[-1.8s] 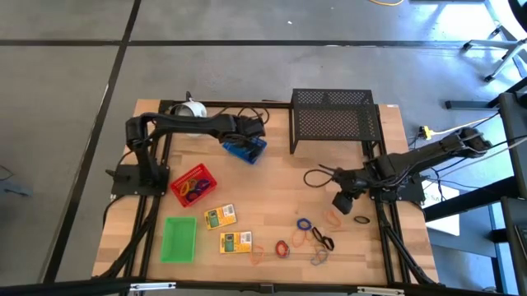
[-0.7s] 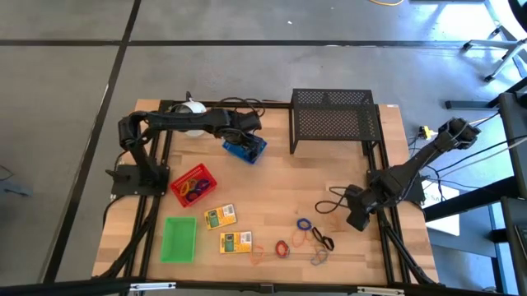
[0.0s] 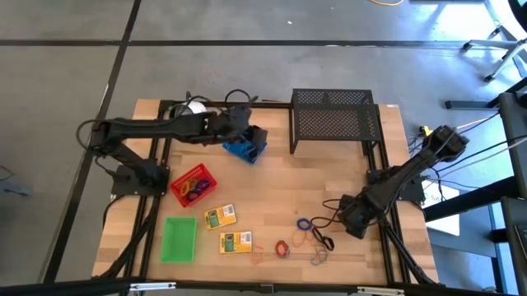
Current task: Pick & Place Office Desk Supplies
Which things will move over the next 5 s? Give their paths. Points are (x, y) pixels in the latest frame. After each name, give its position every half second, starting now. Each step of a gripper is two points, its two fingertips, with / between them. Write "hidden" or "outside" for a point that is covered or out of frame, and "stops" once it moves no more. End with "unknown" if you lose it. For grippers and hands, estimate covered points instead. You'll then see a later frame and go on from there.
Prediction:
black hair tie: hidden hidden hidden (286, 182) (277, 179) (274, 174) (273, 173) (265, 169) (255, 156) hidden hidden
robot's left gripper: (261, 130)/(266, 132) (282, 139)/(284, 145) (270, 158)/(274, 166) (252, 170)/(257, 180) (270, 176)/(273, 188) (276, 169)/(278, 181) (278, 173)/(278, 174) (270, 174)/(270, 175) (235, 166)/(235, 167) (242, 148)/(242, 148) (238, 143)/(239, 144)
robot's right gripper: (359, 223)/(362, 216) (359, 220)/(359, 219) (327, 206)/(327, 205) (297, 185)/(297, 185) (275, 182)/(275, 182) (272, 172)/(272, 171) (272, 172)/(272, 171) (281, 173)/(280, 164) (300, 176)/(299, 165) (306, 191)/(306, 181) (320, 204)/(325, 197)

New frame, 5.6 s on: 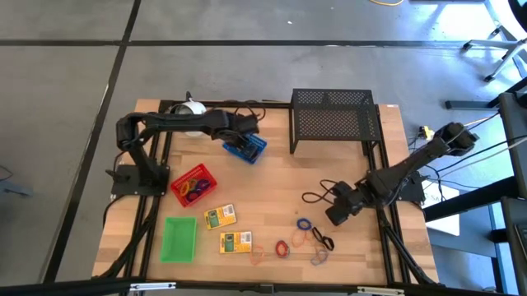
orange rubber band: hidden hidden hidden hidden hidden (294, 164) (282, 160) (281, 159) (274, 154) (264, 146) hidden
robot's left gripper: (236, 140)/(242, 144) (240, 142)/(246, 146) (245, 145)/(250, 150) (253, 150)/(258, 156) (263, 160)/(266, 167) (272, 164)/(274, 175) (282, 158)/(284, 170) (282, 159)/(283, 162) (280, 156)/(280, 156) (251, 147)/(251, 147) (247, 143)/(247, 143)
robot's right gripper: (336, 218)/(342, 214) (329, 220)/(334, 214) (330, 217)/(333, 212) (330, 212)/(330, 211) (312, 180)/(313, 180) (296, 158)/(296, 158) (285, 155)/(285, 155) (285, 154)/(285, 154) (283, 157)/(284, 155) (285, 163)/(287, 151) (313, 171)/(318, 163)

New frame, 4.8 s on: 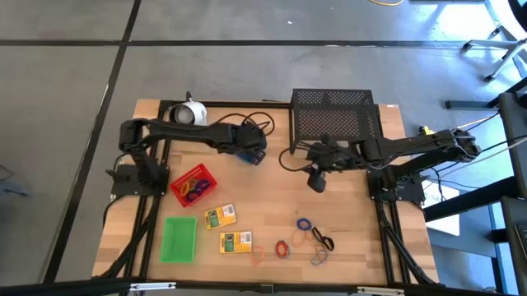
blue hair tie: (304, 224) (304, 224) (304, 224) hidden hidden (297, 219) (293, 209) (282, 177) (270, 145) (273, 142) (275, 142)
robot's left gripper: (249, 143)/(249, 144) (246, 142)/(246, 142) (242, 144)/(246, 148) (235, 135)/(239, 141) (233, 137)/(237, 144) (234, 143)/(237, 150) (233, 146)/(236, 154) (243, 148)/(245, 159) (267, 145)/(268, 158) (271, 138)/(274, 151) (278, 140)/(282, 151)
robot's right gripper: (302, 169)/(306, 159) (315, 185)/(320, 179) (314, 214)/(317, 207) (305, 226)/(305, 217) (301, 219)/(301, 214) (299, 215)/(300, 215) (294, 204)/(294, 204) (277, 161)/(278, 161) (269, 139)/(270, 138) stops

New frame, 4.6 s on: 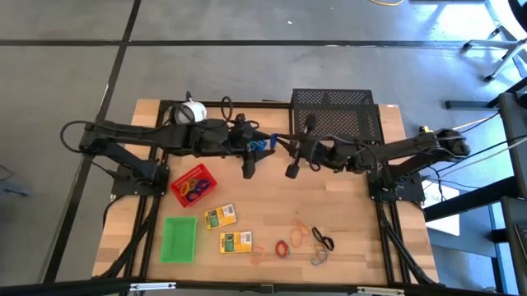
blue hair tie: (273, 141) (276, 142) hidden hidden hidden hidden hidden hidden hidden (200, 186) (200, 186)
robot's left gripper: (271, 138)/(274, 151) (278, 141)/(281, 150) (277, 152)/(277, 153) (259, 153)/(260, 153) (233, 151)/(234, 152) (228, 158)/(228, 159) (199, 178)/(199, 178) (191, 185)/(194, 187) (202, 186)/(208, 190) (221, 227)/(226, 230) (219, 234)/(225, 236)
robot's right gripper: (273, 135)/(273, 134) (272, 139)/(273, 137) (270, 149)/(271, 146) (283, 162)/(284, 148) (287, 166)/(289, 154) (288, 165)/(290, 155) stops

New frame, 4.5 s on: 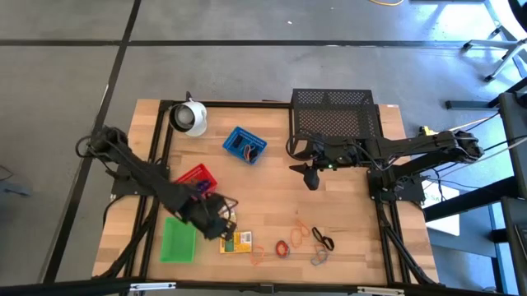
yellow box: (236, 243) (237, 243) (238, 243) (239, 243) (239, 243) (239, 244) (233, 241) (199, 242) (167, 240) (172, 235) (178, 235)
robot's left gripper: (221, 227)/(226, 230) (219, 234)/(225, 236) (221, 240)/(227, 242) (223, 240)/(227, 242) (223, 238)/(229, 241) (228, 239)/(228, 239) (228, 231)/(228, 231) (207, 234)/(207, 234) (166, 232)/(166, 232) (168, 230)/(168, 230) (170, 231)/(171, 232)
robot's right gripper: (290, 167)/(293, 157) (290, 167)/(293, 157) (290, 169)/(292, 159) (290, 169)/(292, 159) (286, 185)/(287, 174) (284, 193)/(285, 183) stops

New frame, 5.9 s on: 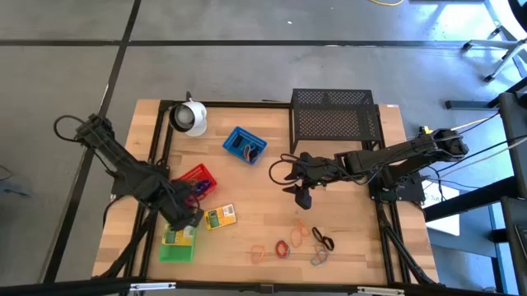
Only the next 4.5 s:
orange rubber band: (257, 255) (257, 255) (257, 255) (257, 255) (257, 245) (256, 235) (256, 224) (245, 168) hidden hidden
robot's left gripper: (181, 214)/(188, 217) (222, 211)/(227, 219) (254, 235)/(252, 245) (257, 244)/(253, 253) (253, 242)/(253, 243) (254, 237)/(254, 237) (256, 219)/(256, 219) (247, 164)/(247, 164) (243, 130)/(243, 130) (245, 135)/(245, 135)

